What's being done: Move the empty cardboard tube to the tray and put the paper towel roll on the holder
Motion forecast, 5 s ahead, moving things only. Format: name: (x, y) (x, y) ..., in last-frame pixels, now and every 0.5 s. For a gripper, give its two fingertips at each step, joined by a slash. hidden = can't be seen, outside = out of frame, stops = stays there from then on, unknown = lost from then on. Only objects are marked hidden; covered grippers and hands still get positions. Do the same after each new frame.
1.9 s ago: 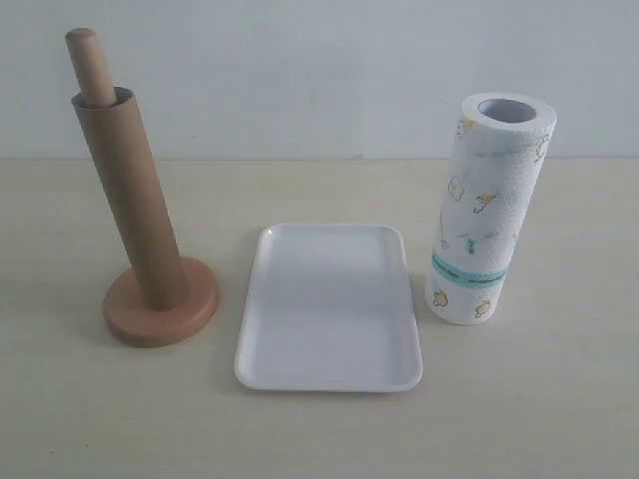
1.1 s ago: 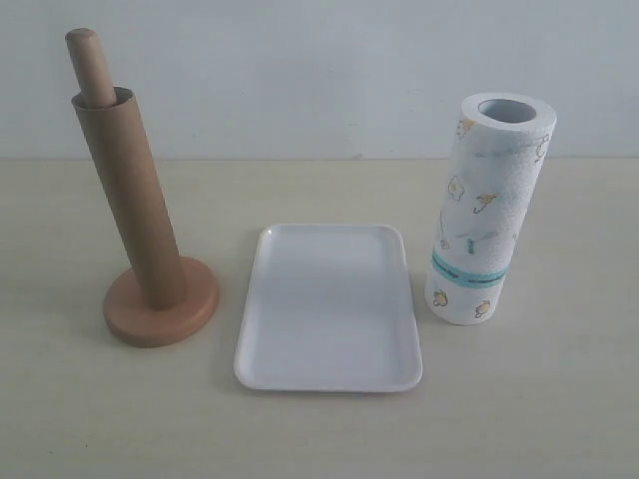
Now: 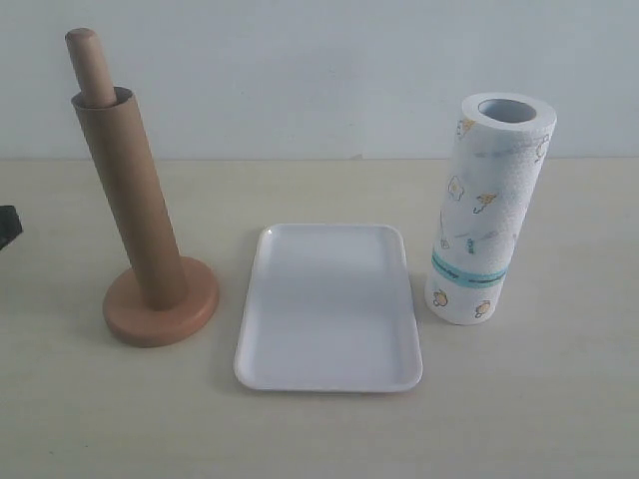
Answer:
brown cardboard tube: (134, 198) (134, 198) (134, 198) (134, 198) (135, 199) (131, 183) (91, 78) hidden (105, 24) (190, 52) (290, 70)
robot's left gripper: (4, 215)/(8, 215) (10, 239)/(19, 240) (41, 196)/(119, 216) (86, 199)/(156, 224) (126, 193)/(175, 213) (135, 188)/(170, 204) outside/(90, 1) outside outside outside (309, 5)/outside

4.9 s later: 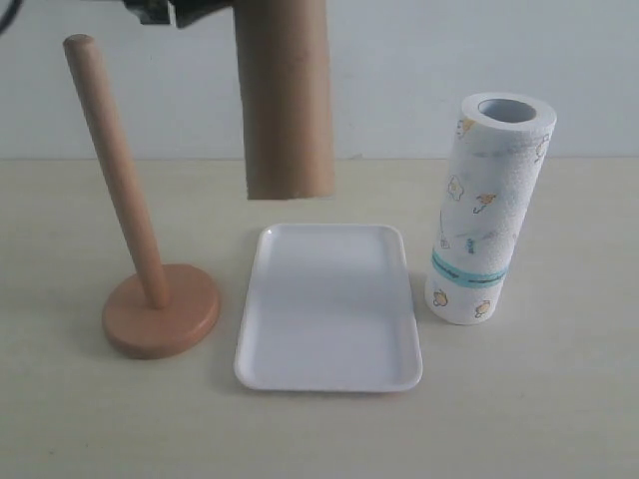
brown cardboard tube: (285, 65) (328, 104) (323, 160) (328, 204) (332, 243) (329, 258) (327, 271) (324, 278) (355, 282) (378, 285) (394, 287)
robot's left gripper: outside (314, 96)/(346, 62) (308, 155)/(346, 130) (314, 235)/(353, 220) (321, 237)/(361, 224) (315, 250)/(355, 237) (320, 261)/(358, 249) (316, 266)/(354, 255) (310, 266)/(355, 253) (308, 267)/(357, 252) (348, 213)/(352, 212)

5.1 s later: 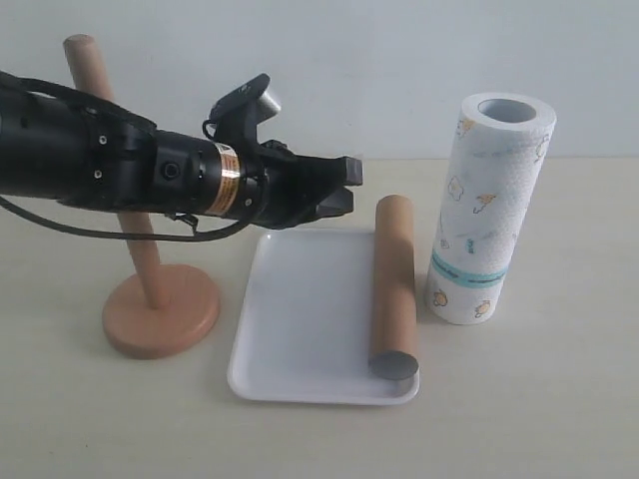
robot's left gripper: (347, 203)/(351, 202) (354, 216)/(358, 217) (270, 308)/(273, 310) (204, 344)/(206, 348) (204, 344)/(206, 348) (99, 267)/(101, 272) outside outside outside outside outside

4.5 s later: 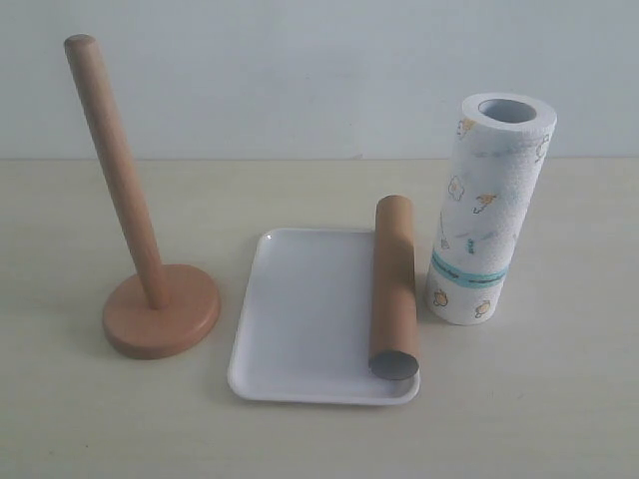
robot's right gripper: outside outside outside outside outside outside outside (551, 207)/(557, 206) (568, 197)/(574, 196) (513, 210)/(621, 190) (515, 183)/(622, 171)

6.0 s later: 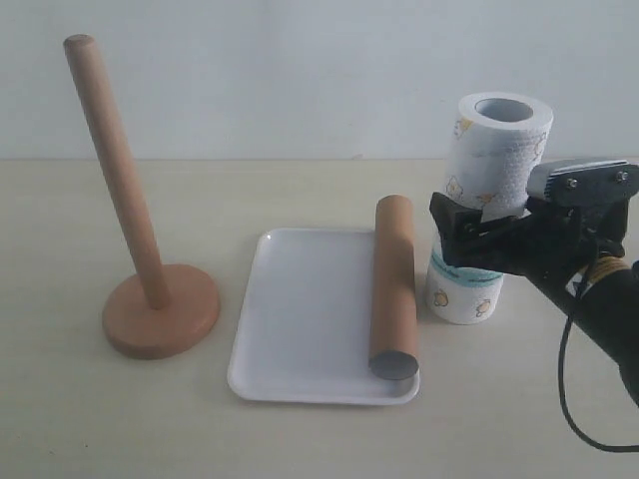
brown cardboard tube: (394, 287) (394, 287) (386, 287) (346, 283) (305, 280) (277, 278) stops
printed paper towel roll: (486, 207) (490, 206) (487, 191) (455, 120) (422, 49) (302, 20) (155, 7) (103, 7) (83, 24) (75, 55) (75, 98)
wooden paper towel holder: (142, 243) (142, 243) (142, 243) (142, 243) (142, 243) (142, 243) (142, 243) (142, 243) (142, 243) (137, 244) (124, 245)
robot's right gripper: (434, 202)/(519, 192) (431, 201)/(513, 194) (444, 198)/(508, 194) (442, 125)/(513, 114) outside outside outside outside outside outside (16, 73)/(98, 59)

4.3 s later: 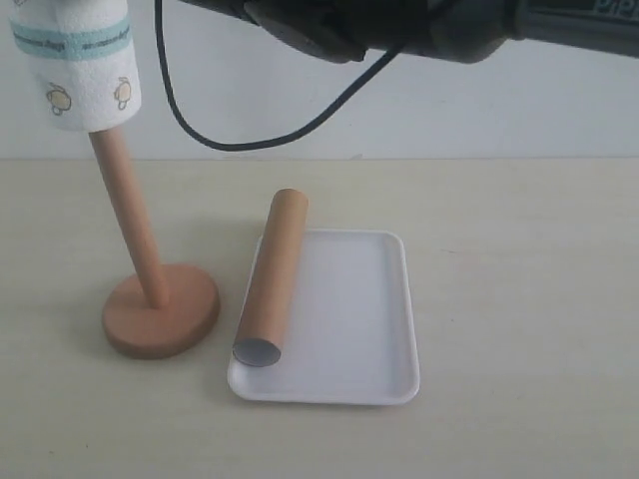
printed paper towel roll: (75, 38) (75, 81) (76, 123) (92, 170) (111, 183) (125, 193) (131, 201) (137, 210) (127, 211) (119, 213) (120, 215)
wooden paper towel holder: (142, 243) (129, 244) (116, 245) (116, 251) (128, 249) (143, 245) (144, 246) stops
robot's right gripper: outside (2, 20)/(88, 7) (13, 116)/(91, 95) (39, 176)/(112, 149) (62, 190)/(133, 163) (68, 198)/(148, 169) (64, 174)/(156, 149) (71, 153)/(166, 131) (81, 148)/(177, 132) (47, 72)/(160, 62) outside

